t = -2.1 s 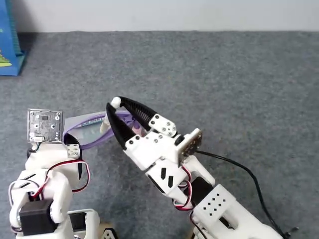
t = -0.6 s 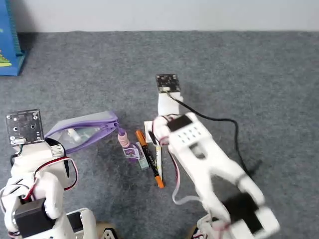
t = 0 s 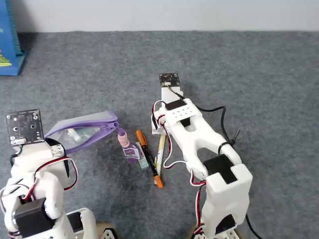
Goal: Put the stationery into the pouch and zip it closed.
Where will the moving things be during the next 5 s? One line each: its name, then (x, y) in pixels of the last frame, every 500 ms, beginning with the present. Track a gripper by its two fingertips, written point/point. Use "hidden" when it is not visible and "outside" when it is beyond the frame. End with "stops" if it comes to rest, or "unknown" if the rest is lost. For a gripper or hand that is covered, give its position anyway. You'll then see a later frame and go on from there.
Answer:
white pen: (75, 135) (75, 135) (75, 135) (75, 135) (75, 135) (74, 135) (69, 136) (65, 136) stops
pale yellow pen: (160, 153) (177, 153) (160, 139) (133, 128) (109, 114) (91, 107) (91, 126) (92, 137) (91, 137) (89, 138) (82, 138)
right gripper: (160, 136)/(165, 135) (173, 131)/(178, 130) (152, 115)/(160, 111) (129, 108)/(139, 100) (107, 99)/(118, 91) (90, 93)/(101, 85) (97, 107)/(109, 96) (109, 114)/(119, 104) (125, 114)/(128, 111) (122, 125)/(125, 121) (132, 121)/(134, 118)

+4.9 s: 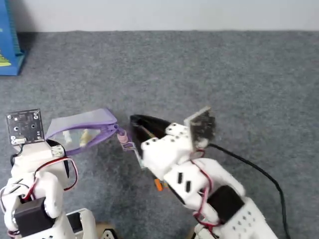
mesh pouch with purple zipper: (81, 130) (72, 132) (60, 134) (60, 134) (60, 134) (60, 134) (83, 129) (100, 129) (104, 129) stops
white pen: (67, 136) (62, 138) (49, 143) (49, 143) (49, 143) (49, 143) (68, 137) (88, 135) (91, 135) stops
pale yellow pen: (84, 138) (73, 138) (62, 140) (62, 140) (62, 140) (62, 140) (78, 133) (98, 132) (103, 132) stops
orange and black marker: (150, 160) (150, 160) (150, 160) (151, 161) (152, 162) (154, 164) (168, 151) (179, 139) (165, 127) (143, 118) (122, 119)
mint green eraser: (141, 156) (141, 156) (141, 156) (142, 157) (142, 158) (143, 159) (160, 151) (171, 137) (159, 128) (138, 120) (117, 121)
left gripper: (43, 140)/(47, 139) (35, 144)/(38, 142) (24, 149)/(28, 148) (24, 149)/(28, 148) (24, 149)/(28, 148) (24, 149)/(28, 148) (51, 139)/(55, 138) (66, 133)/(70, 132) (69, 133)/(73, 131) stops
right gripper: (131, 118)/(133, 116) (137, 131)/(140, 129) (138, 147)/(148, 142) (137, 150)/(147, 145) (137, 153)/(147, 148) (136, 156)/(147, 150) (152, 151)/(167, 144) (162, 138)/(182, 131) (148, 128)/(172, 119) (127, 120)/(151, 110) (107, 122)/(128, 110)

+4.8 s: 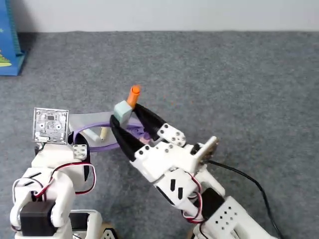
mesh pouch with purple zipper: (104, 129) (104, 133) (102, 133) (101, 132) (99, 132) (98, 130) (97, 129) stops
white pen: (91, 135) (93, 137) (91, 137) (89, 137) (87, 137) (85, 136) (83, 134) (80, 133) stops
pale yellow pen: (104, 132) (104, 136) (101, 136) (99, 136) (97, 136) (95, 135) (94, 133) stops
orange and black marker: (127, 115) (115, 126) (117, 131) (119, 135) (121, 139) hidden hidden hidden hidden hidden hidden
mint green eraser: (122, 115) (109, 129) (110, 129) (111, 129) (111, 128) (108, 127) (105, 125) (105, 131) stops
left gripper: (69, 133)/(73, 131) (70, 133)/(74, 131) (71, 132)/(77, 131) (72, 130)/(80, 130) (73, 129)/(82, 130) (73, 129)/(80, 128) (73, 128)/(77, 127) (68, 129)/(72, 128) stops
right gripper: (112, 116)/(134, 105) (100, 131)/(120, 118) (99, 128)/(114, 118) (98, 126)/(109, 118) (97, 123)/(104, 117) (94, 121)/(101, 116) (91, 119)/(98, 114) (102, 124)/(127, 104) (130, 129)/(158, 115) (131, 146)/(153, 132) (133, 140)/(152, 129)

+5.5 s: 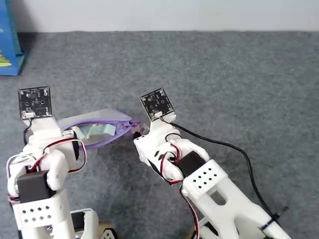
mesh pouch with purple zipper: (95, 128) (95, 128) (95, 128) (95, 128) (103, 129) (114, 134) (137, 133) (163, 124) (156, 122) (153, 142) (149, 150)
white pen: (80, 133) (80, 133) (80, 133) (80, 133) (85, 132) (93, 125) (95, 123) hidden hidden hidden hidden
pale yellow pen: (93, 132) (93, 132) (93, 132) (93, 132) (98, 131) (107, 128) (132, 138) (163, 145) (157, 132) hidden hidden
orange and black marker: hidden hidden hidden hidden hidden (104, 127) (125, 136) (156, 145) (152, 132) hidden hidden
mint green eraser: (103, 131) (103, 131) (103, 131) (103, 131) (112, 132) (121, 141) (142, 142) (165, 143) hidden hidden hidden
left gripper: (67, 130)/(71, 129) (67, 130)/(71, 129) (67, 130)/(71, 129) (68, 131)/(72, 130) (78, 128)/(87, 129) (81, 123)/(114, 134) (74, 124)/(112, 135) (64, 132)/(104, 140) (68, 143)/(108, 153) (82, 143)/(119, 158) (97, 144)/(130, 164)
right gripper: (136, 133)/(152, 126) (128, 138)/(145, 127) (128, 138)/(141, 130) (133, 130)/(143, 124) (141, 127)/(151, 119) (147, 119)/(156, 109) (150, 102)/(161, 92) (150, 86)/(161, 73) (142, 97)/(152, 84) (144, 131)/(154, 117) (142, 148)/(151, 133)

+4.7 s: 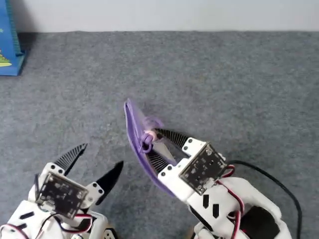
mesh pouch with purple zipper: (152, 149) (147, 151) (144, 151) (144, 149) (147, 150) (149, 150) (146, 149) (142, 149) stops
orange and black marker: hidden hidden (153, 157) (155, 156) hidden hidden hidden (140, 151) stops
left gripper: (87, 143)/(123, 160) (104, 144)/(134, 167) (118, 146)/(139, 169) (126, 150)/(138, 165) (131, 152)/(141, 167) (134, 153)/(144, 170) (137, 155)/(143, 168) (136, 158)/(139, 166) stops
right gripper: (145, 144)/(155, 129) (140, 151)/(149, 136) (138, 155)/(147, 139) (139, 156)/(148, 139) (140, 157)/(148, 140) (139, 160)/(147, 142) (156, 150)/(164, 136) (189, 135)/(194, 130) (194, 150)/(203, 144) (180, 177)/(194, 164) (163, 180)/(178, 164)

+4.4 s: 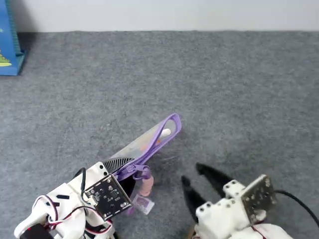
mesh pouch with purple zipper: (142, 149) (142, 149) (142, 149) (142, 149) (142, 149) (144, 147) (146, 145) (148, 144) (149, 144) (180, 157) (180, 159)
white pen: (151, 141) (151, 141) (151, 141) (151, 141) (151, 141) (152, 140) (152, 138) (148, 138) (148, 138) (171, 135) (171, 137)
pale yellow pen: (138, 148) (138, 148) (138, 148) (138, 148) (138, 148) (140, 146) (141, 145) (142, 144) (143, 144) (165, 148) (164, 152)
orange and black marker: (140, 151) (140, 151) (140, 151) (140, 151) (140, 151) (141, 150) (141, 149) hidden (142, 148) (159, 164) (159, 165)
left gripper: (135, 159)/(138, 167) (135, 159)/(138, 167) (135, 159)/(138, 167) (135, 159)/(138, 167) (136, 159)/(139, 167) (136, 158)/(139, 166) (136, 157)/(140, 165) (137, 157)/(140, 165) (138, 157)/(141, 165) (119, 146)/(150, 168) (90, 133)/(127, 142)
right gripper: (183, 176)/(197, 164) (167, 179)/(181, 164) (150, 182)/(166, 163) (147, 179)/(160, 162) (155, 169)/(164, 156) (171, 145)/(180, 134) (187, 121)/(196, 113) (203, 106)/(213, 99) (203, 110)/(214, 102) (228, 115)/(240, 110) (233, 122)/(254, 117)

